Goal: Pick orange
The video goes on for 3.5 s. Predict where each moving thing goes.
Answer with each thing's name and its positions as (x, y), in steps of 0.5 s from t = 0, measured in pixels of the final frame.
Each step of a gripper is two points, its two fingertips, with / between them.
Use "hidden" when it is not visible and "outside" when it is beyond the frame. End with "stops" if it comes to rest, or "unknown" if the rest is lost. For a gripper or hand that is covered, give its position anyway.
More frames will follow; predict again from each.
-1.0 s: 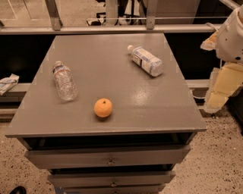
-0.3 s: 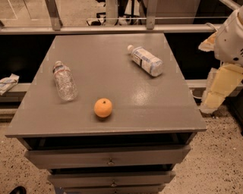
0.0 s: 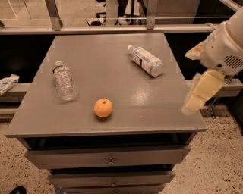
orange: (103, 108) (103, 108) (103, 108) (103, 108) (103, 108) (103, 108) (103, 108) (109, 101)
robot gripper with yellow fingers: (186, 112)/(187, 56) (141, 114)/(151, 69) (117, 118)/(130, 71) (100, 126)/(114, 74) (98, 131)/(113, 79) (99, 128)/(111, 85) (98, 115)/(104, 96) (103, 107)/(109, 90)

